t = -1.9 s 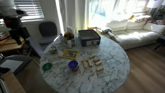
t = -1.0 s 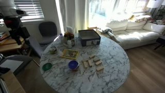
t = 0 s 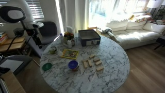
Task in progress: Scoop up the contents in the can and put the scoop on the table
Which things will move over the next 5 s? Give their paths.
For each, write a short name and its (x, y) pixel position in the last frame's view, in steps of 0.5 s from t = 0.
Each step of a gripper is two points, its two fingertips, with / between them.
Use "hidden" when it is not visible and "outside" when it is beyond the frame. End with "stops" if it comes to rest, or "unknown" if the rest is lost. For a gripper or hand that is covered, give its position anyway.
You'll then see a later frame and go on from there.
translucent plastic scoop: (59, 53) (59, 53) (59, 53) (59, 53) (59, 53) (59, 53) (59, 53) (59, 53) (59, 53) (55, 50) (51, 49)
gripper: (41, 48)/(38, 45) (42, 49)/(39, 45) (51, 53)/(48, 49) (54, 54)/(51, 50) (55, 55)/(52, 50) (57, 56)/(54, 52) (57, 57)/(55, 55) (59, 57)/(57, 55) (59, 56)/(58, 56) (54, 52)/(53, 52) (48, 49)/(47, 49)

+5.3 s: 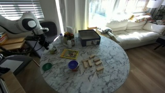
translucent plastic scoop: (49, 48) (49, 48) (51, 49) (52, 49) (53, 49) (53, 49) (53, 49) stops
gripper: (48, 49)/(48, 49) (47, 49)/(47, 49) (51, 49)/(50, 49) (53, 50)/(52, 50) (54, 49)/(53, 49) (54, 49)/(53, 49) (54, 49)/(53, 49) stops

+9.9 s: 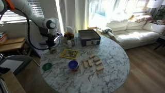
gripper: (50, 50)/(49, 49) (50, 49)/(50, 49) (51, 49)/(50, 49) (52, 49)/(51, 49) (51, 48)/(50, 47) (50, 45)/(49, 45) (49, 46)/(48, 45) (47, 51)/(46, 50) (47, 50)/(46, 50) (45, 55)/(45, 54) (48, 54)/(47, 54)

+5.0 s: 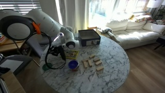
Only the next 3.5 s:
gripper: (48, 54)/(47, 54) (51, 55)/(50, 54) (52, 56)/(51, 54) (55, 56)/(52, 51) (58, 53)/(54, 47) (59, 47)/(53, 42) (57, 43)/(50, 39) (55, 39)/(46, 36)

